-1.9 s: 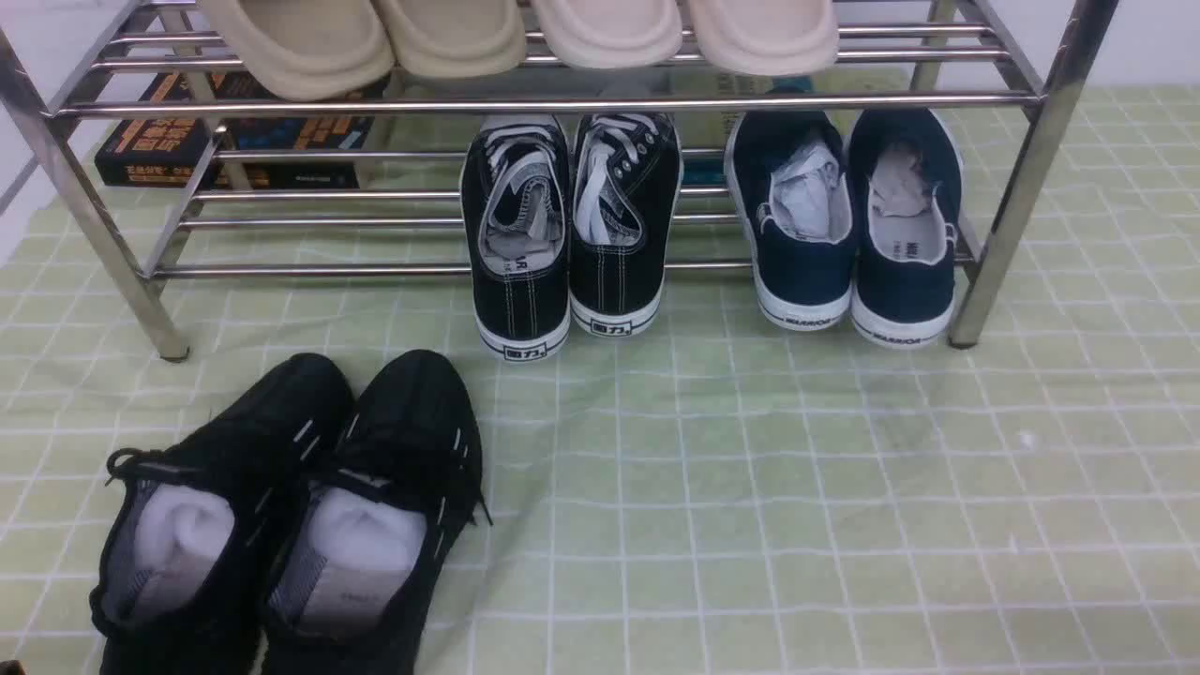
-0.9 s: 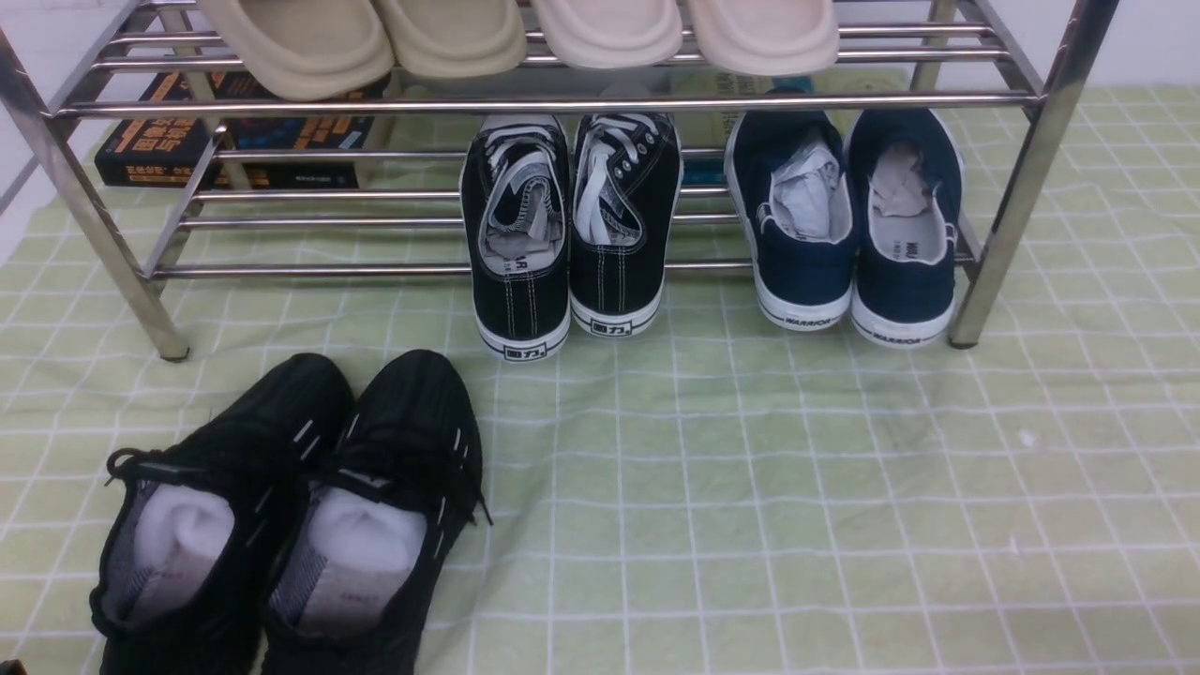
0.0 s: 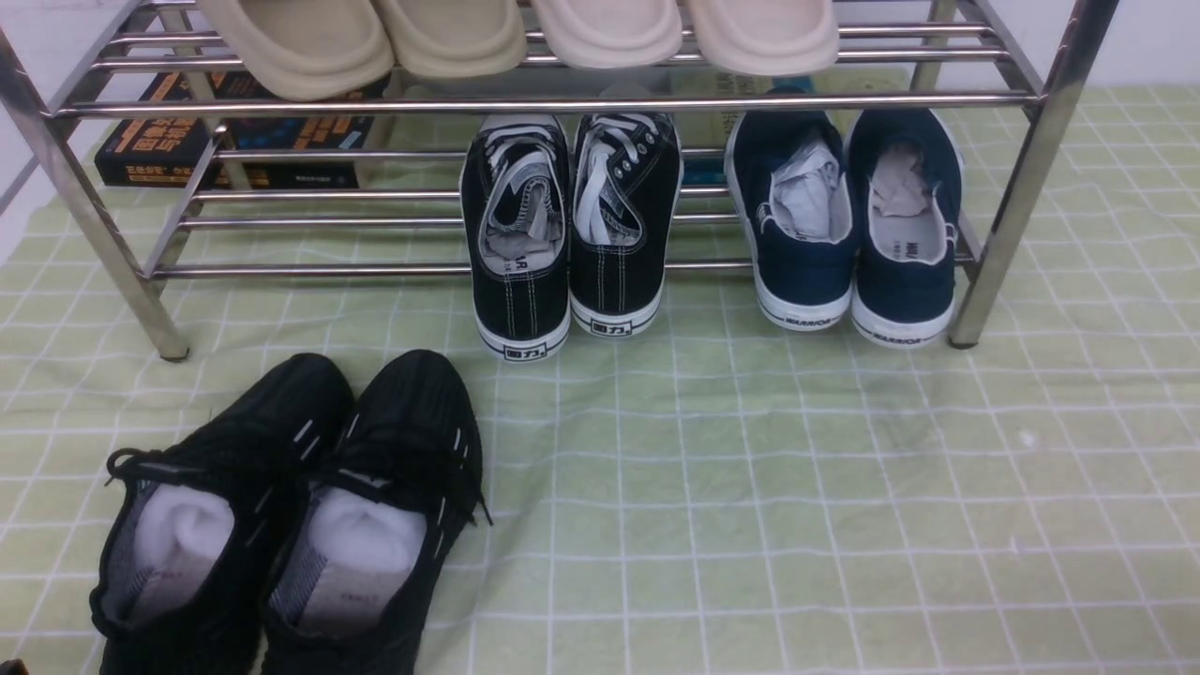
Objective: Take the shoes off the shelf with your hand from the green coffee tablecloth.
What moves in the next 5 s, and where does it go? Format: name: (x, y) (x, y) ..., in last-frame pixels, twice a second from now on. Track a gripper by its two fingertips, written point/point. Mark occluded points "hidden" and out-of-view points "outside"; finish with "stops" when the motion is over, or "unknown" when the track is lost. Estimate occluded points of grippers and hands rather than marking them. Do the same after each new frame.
navy slip-on shoe: (793, 214) (793, 214) (793, 214) (793, 214) (793, 214) (793, 216) (818, 243) (861, 327) (833, 451) (783, 443) (757, 463)
robot's right gripper: outside outside outside (858, 336)/(894, 326) (726, 251)/(784, 227) (729, 259)/(782, 229) (783, 259)/(790, 255) (858, 331)/(866, 326) (803, 525)/(812, 519) (733, 463)/(742, 458) (704, 497)/(716, 493)

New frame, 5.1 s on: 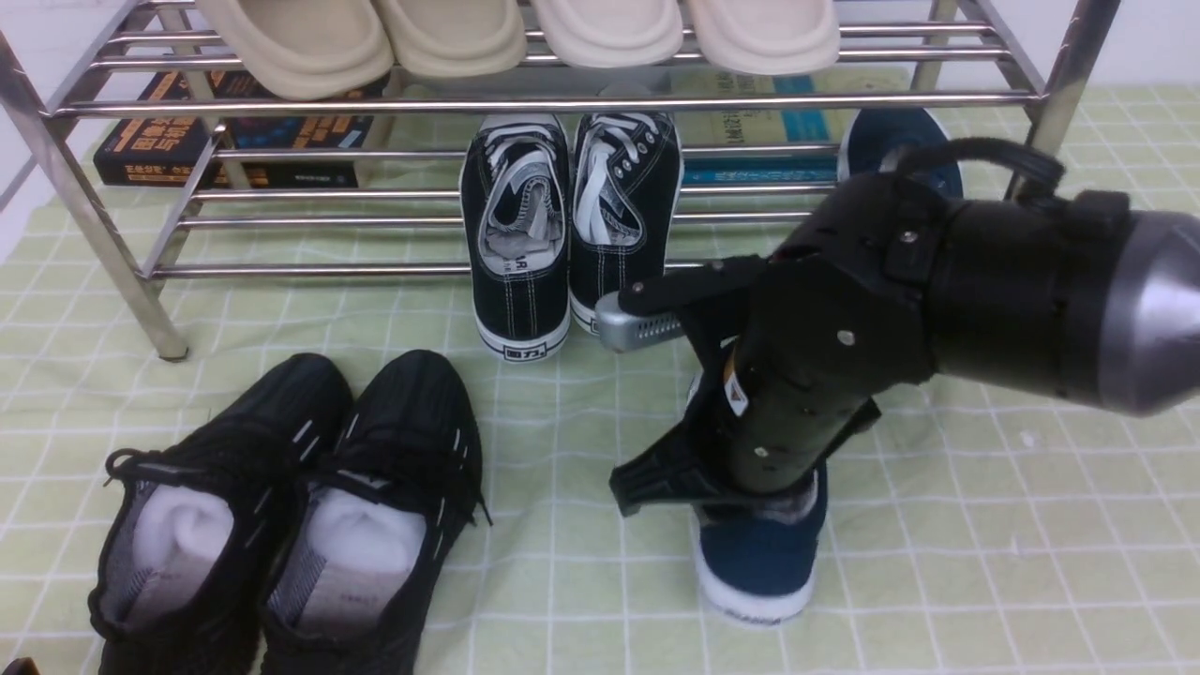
navy slip-on shoe: (906, 223) (906, 223) (906, 223) (906, 223) (906, 223) (907, 227) (968, 300) (963, 427) (932, 463) (911, 482) (911, 482)
robot's right gripper: (698, 510)/(720, 503) (761, 330)/(836, 287) (1041, 472)/(1041, 472) (953, 331)/(972, 325) (863, 236)/(926, 217) (844, 255)/(882, 241) (928, 294)/(935, 292) (937, 453)/(944, 452) (894, 482)/(901, 481) (868, 493)/(924, 477) (1175, 460)/(1175, 460)

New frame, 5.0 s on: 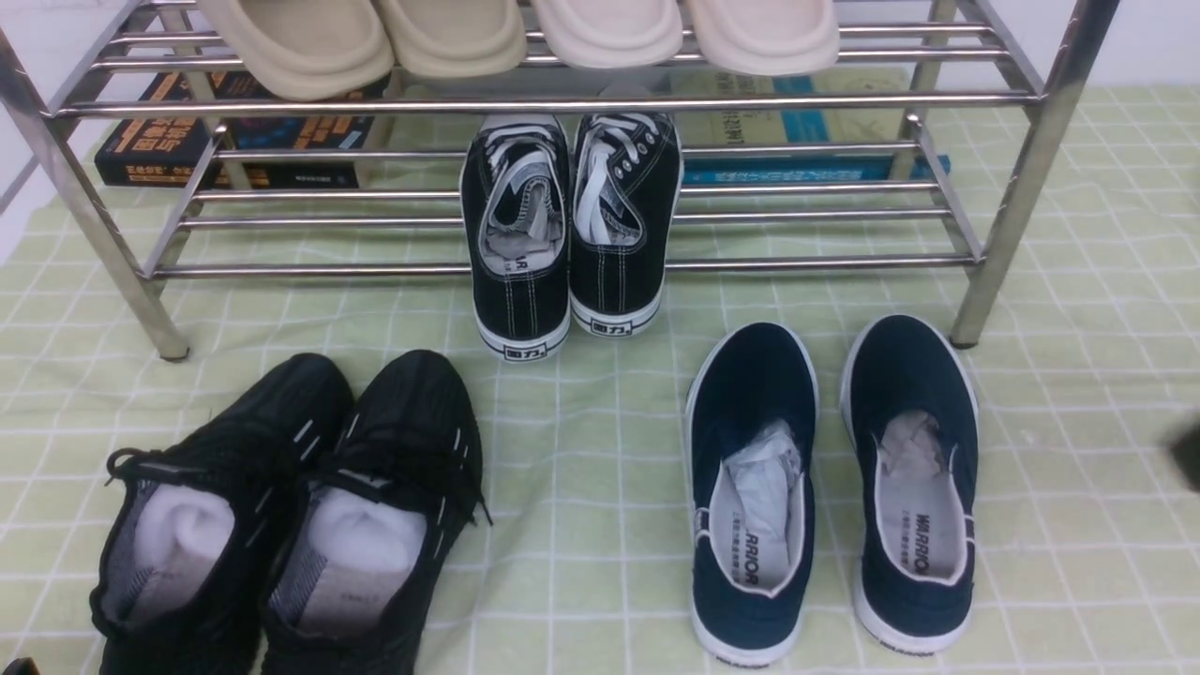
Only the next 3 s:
robot's right gripper: (1175, 460)/(1175, 460) (1167, 536)/(1167, 536) (1108, 613)/(1108, 612) (1139, 618)/(1142, 616) outside outside outside

